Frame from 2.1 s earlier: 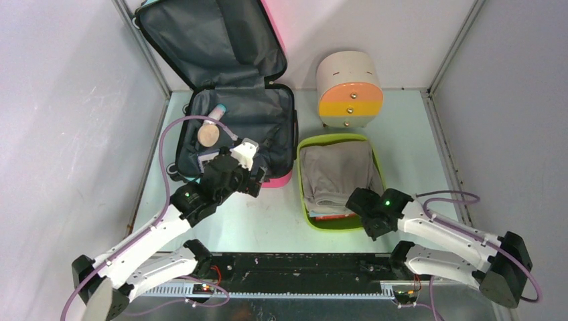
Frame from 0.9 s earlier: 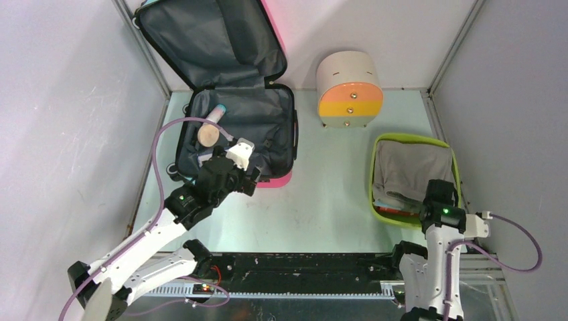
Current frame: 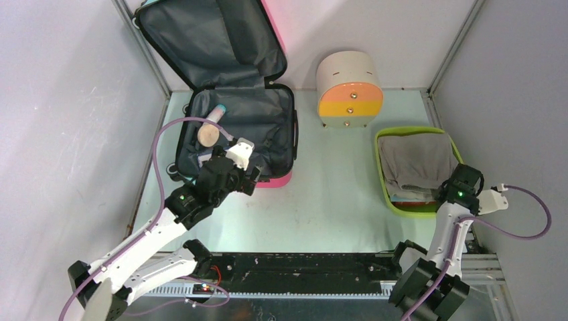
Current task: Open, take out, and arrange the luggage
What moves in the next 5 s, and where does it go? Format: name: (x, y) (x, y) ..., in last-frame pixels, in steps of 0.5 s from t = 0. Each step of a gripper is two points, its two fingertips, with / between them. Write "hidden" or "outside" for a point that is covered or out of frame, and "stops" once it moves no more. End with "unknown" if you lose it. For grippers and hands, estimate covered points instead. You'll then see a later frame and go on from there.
green plastic tray: (421, 172) (422, 173) (423, 173) (426, 172) (429, 172) (438, 173) stops
folded gray clothes: (418, 166) (419, 167) (421, 167) (425, 168) (428, 168) (436, 168) stops
robot's left gripper: (229, 161)/(254, 173) (227, 162)/(252, 173) (225, 161)/(251, 173) (222, 160)/(248, 171) stops
robot's right gripper: (454, 213)/(454, 214) (470, 192)/(474, 206) (421, 160)/(429, 167) (364, 160)/(372, 161) (373, 162)/(381, 164) (382, 165)/(390, 166) (368, 125)/(379, 130) (350, 101)/(358, 106) (350, 94)/(357, 98) (351, 97)/(354, 98) (352, 107)/(356, 109)

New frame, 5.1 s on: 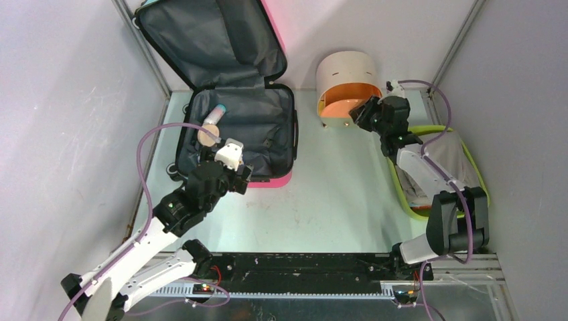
white eyeshadow palette: (220, 160) (220, 160) (220, 160) (220, 160) (220, 160) (220, 160) (220, 160) (220, 160) (220, 160) (223, 160) (232, 147)
robot's left gripper: (220, 159)/(246, 170) (220, 160)/(247, 170) (200, 147)/(228, 150) (211, 148)/(235, 151) (222, 139)/(239, 148) (233, 150)/(238, 154) (232, 138)/(233, 138) (229, 139)/(245, 150) (229, 146)/(241, 154) (237, 148)/(237, 148) (239, 132)/(239, 132)
robot's right gripper: (351, 113)/(355, 114) (350, 118)/(361, 122) (360, 133)/(373, 135) (349, 149)/(365, 148) (349, 148)/(365, 146) (353, 147)/(369, 145) (351, 149)/(365, 147) (349, 151)/(363, 150) (346, 150)/(360, 149) (346, 149)/(360, 148) (347, 145)/(361, 143)

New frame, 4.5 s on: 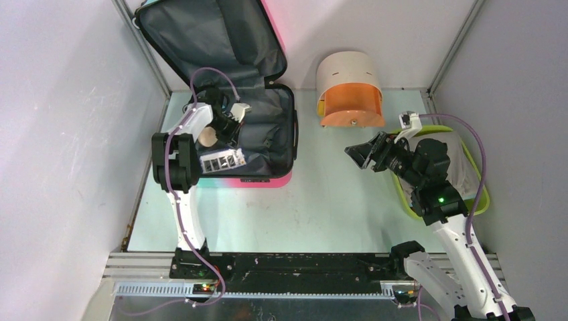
white eyeshadow palette: (223, 160) (232, 146) (246, 151) (259, 156) (262, 157) (262, 157) (262, 160) (259, 154) (266, 151) (280, 163) (295, 163)
robot's left gripper: (238, 148)/(238, 148) (240, 130)/(240, 130) (267, 134)/(267, 134) (237, 138)/(256, 151) (252, 136)/(265, 141) (262, 146)/(272, 149) (266, 151)/(272, 152) (266, 151)/(266, 151) (267, 135)/(267, 135) (286, 155)/(286, 155) (292, 164)/(292, 164)
robot's right gripper: (346, 148)/(360, 147) (347, 144)/(360, 142) (334, 139)/(346, 126) (320, 148)/(332, 133) (319, 152)/(330, 137) (315, 153)/(327, 138) (314, 154)/(325, 140) (313, 154)/(325, 140) (311, 151)/(323, 137) (307, 158)/(320, 140) (305, 160)/(306, 159)

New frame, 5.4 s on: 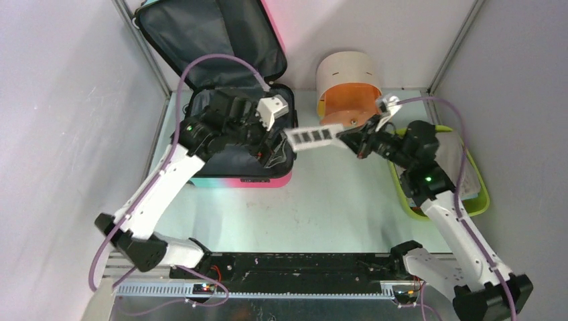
white eyeshadow palette: (316, 137) (353, 102) (355, 101) (351, 100) (349, 103) (348, 110) (344, 115) (344, 113) (344, 110) (344, 105) hidden
robot's left gripper: (269, 137)/(285, 157) (233, 153)/(255, 170) (228, 152)/(251, 167) (226, 150)/(249, 165) stops
robot's right gripper: (336, 134)/(336, 134) (377, 104)/(377, 104) (366, 97)/(366, 97) (357, 95)/(357, 95) (362, 85)/(371, 94) (368, 98)/(377, 102) (350, 129)/(355, 130) (356, 111)/(365, 112) (344, 127)/(351, 128) (348, 113)/(356, 114) (345, 102)/(353, 102)

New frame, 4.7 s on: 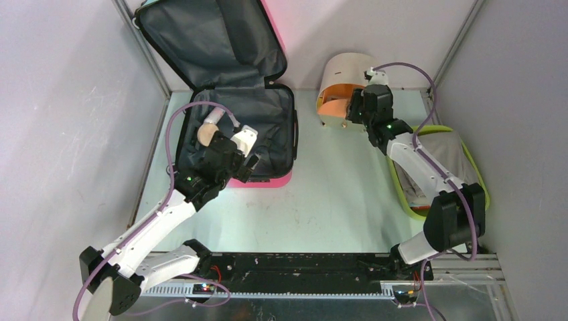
robot's right gripper: (348, 108)/(356, 109) (345, 97)/(354, 97) (344, 94)/(355, 95) (348, 106)/(363, 110) (345, 115)/(356, 120) (345, 112)/(354, 117) (348, 109)/(351, 111) (347, 112)/(349, 113) (345, 110)/(355, 115) (342, 110)/(351, 115) (344, 111)/(347, 112)

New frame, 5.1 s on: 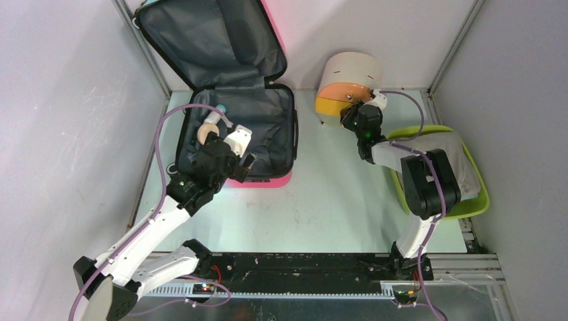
yellow drawer: (344, 110) (343, 117) stops
round peach compact: (208, 135) (208, 135) hidden (208, 135) (209, 135) (212, 134) (225, 127) (270, 152) (291, 167) (317, 141) (341, 109)
robot's left gripper: (218, 149)/(243, 161) (212, 151)/(237, 162) (197, 147)/(225, 152) (187, 136)/(212, 138) (195, 121)/(214, 124) (207, 132)/(208, 132) (215, 121)/(215, 121) (270, 149)/(270, 149) (290, 168)/(290, 169) (273, 165)/(286, 175) (247, 157)/(268, 166)
robot's right gripper: (342, 112)/(346, 113) (340, 129)/(344, 130) (332, 131)/(344, 136) (336, 142)/(347, 144) (333, 152)/(344, 151) (336, 152)/(346, 151) (334, 152)/(344, 152) (316, 162)/(326, 158) (295, 170)/(301, 164) (333, 133)/(333, 133) (343, 109)/(344, 108)

